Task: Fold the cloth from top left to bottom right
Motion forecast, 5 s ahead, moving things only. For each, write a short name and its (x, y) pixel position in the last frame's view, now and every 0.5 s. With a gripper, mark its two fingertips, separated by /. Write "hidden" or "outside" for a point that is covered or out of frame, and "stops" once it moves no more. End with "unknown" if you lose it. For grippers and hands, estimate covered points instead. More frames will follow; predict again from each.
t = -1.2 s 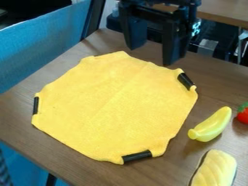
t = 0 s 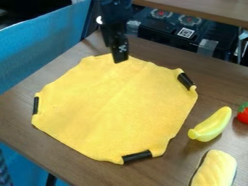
yellow cloth with black tabs: (115, 106) (115, 106) (115, 106) (115, 105) (115, 105) (116, 104) (117, 103) (121, 109) (124, 119) (125, 126) (126, 131)
black robot gripper: (110, 45)/(121, 61) (95, 38)/(104, 52) (93, 43)/(102, 57) (95, 47)/(102, 59) (97, 50)/(102, 60) (101, 51)/(106, 57) (107, 48)/(112, 50) (131, 72)/(138, 74) (143, 97)/(152, 99) (146, 108)/(155, 109) (147, 115)/(157, 116)

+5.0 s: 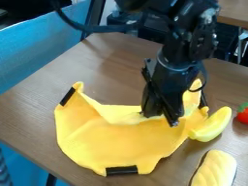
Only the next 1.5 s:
yellow cloth with black tabs: (126, 131) (127, 133) (128, 135) (129, 136)
black robot gripper: (147, 115)/(157, 116) (145, 120)/(157, 129) (143, 124)/(156, 141) (141, 128)/(156, 151)

